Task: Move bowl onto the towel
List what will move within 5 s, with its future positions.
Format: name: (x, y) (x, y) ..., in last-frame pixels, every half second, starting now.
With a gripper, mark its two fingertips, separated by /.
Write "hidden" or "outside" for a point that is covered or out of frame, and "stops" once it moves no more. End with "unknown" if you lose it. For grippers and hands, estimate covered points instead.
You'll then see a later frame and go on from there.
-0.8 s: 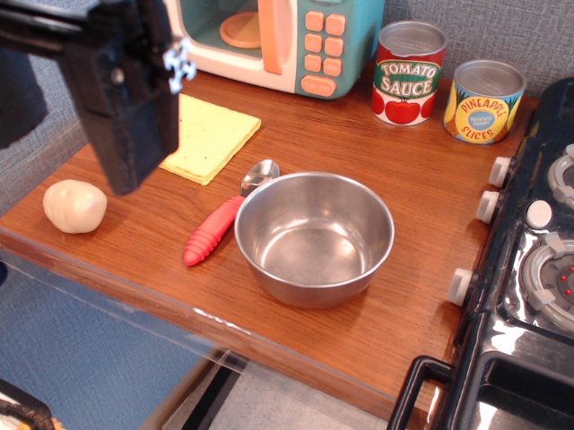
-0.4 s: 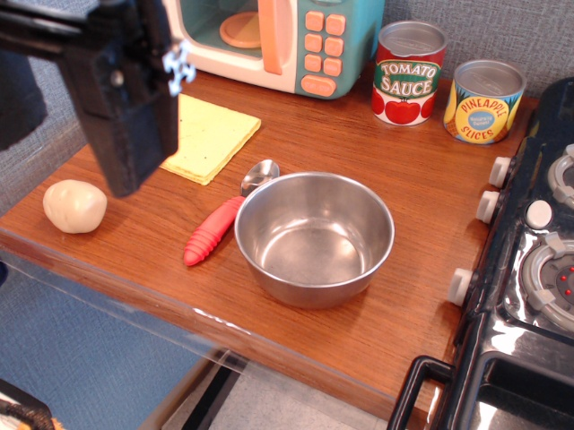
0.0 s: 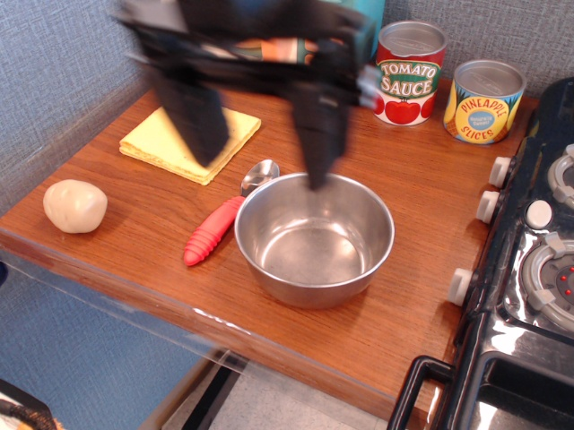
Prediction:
steel bowl: (314, 239) (314, 239) (314, 239) (314, 239) (315, 240) (310, 241) (319, 178) (279, 127) (204, 95) (173, 91) (158, 97)
black robot gripper: (207, 164)/(317, 187) (335, 213)/(429, 233) (346, 229)/(430, 252) (340, 246)/(416, 267) (350, 268)/(401, 281) (364, 273)/(387, 283) (387, 196)/(407, 207) (345, 133)/(366, 142) (259, 90)/(279, 96) (221, 84)/(240, 89) (206, 92)/(223, 97)

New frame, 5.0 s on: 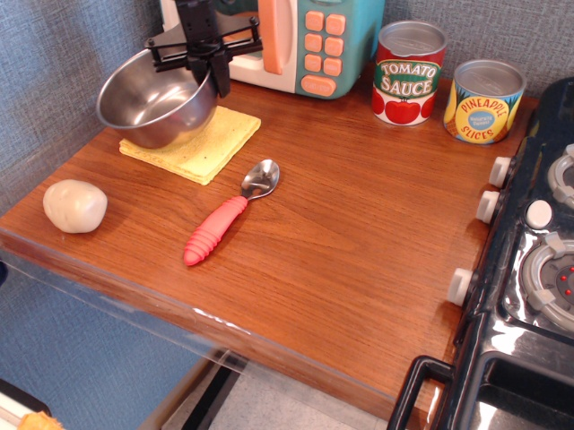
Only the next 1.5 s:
steel bowl: (158, 97) (167, 109) (171, 110) (173, 111)
black robot gripper: (206, 92)/(223, 97) (216, 106)/(248, 101) (248, 91)/(299, 92) (274, 80)/(340, 86)

